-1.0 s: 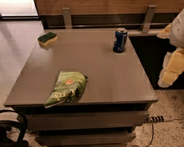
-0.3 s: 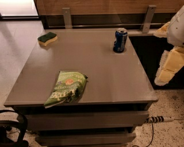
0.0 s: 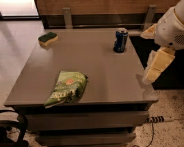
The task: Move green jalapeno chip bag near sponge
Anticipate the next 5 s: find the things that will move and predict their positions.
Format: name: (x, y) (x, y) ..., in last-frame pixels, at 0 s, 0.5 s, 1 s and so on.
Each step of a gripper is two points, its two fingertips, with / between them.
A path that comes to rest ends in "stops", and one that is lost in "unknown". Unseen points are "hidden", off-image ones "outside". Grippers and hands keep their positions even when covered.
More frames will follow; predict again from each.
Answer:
green chip bag: (67, 88) (67, 88) (67, 88) (67, 88) (67, 88) (67, 88) (66, 87) (66, 86) (66, 85) (66, 83) (67, 81)
robot gripper: (145, 82)/(141, 36) (126, 86)/(125, 39) (102, 92)/(106, 45) (83, 99)/(90, 52) (74, 101)/(83, 56) (72, 101)/(80, 59) (70, 101)/(78, 62) (69, 101)/(77, 66) (68, 98)/(75, 71) (70, 94)/(74, 73) (71, 89)/(74, 76)

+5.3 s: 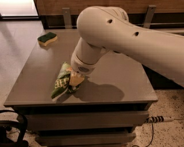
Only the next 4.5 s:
green chip bag: (68, 80) (70, 65) (68, 48) (61, 39) (59, 36) (61, 35) (63, 36) (62, 37) (62, 38) (61, 41)
robot gripper: (71, 86)/(74, 78) (74, 70)/(76, 64) (72, 53)/(73, 48) (66, 45)/(67, 40) (63, 41)/(64, 37) (64, 41)/(65, 37) (66, 42)/(67, 37) (65, 42)/(66, 38) (65, 44)/(66, 38) (63, 49)/(66, 36)

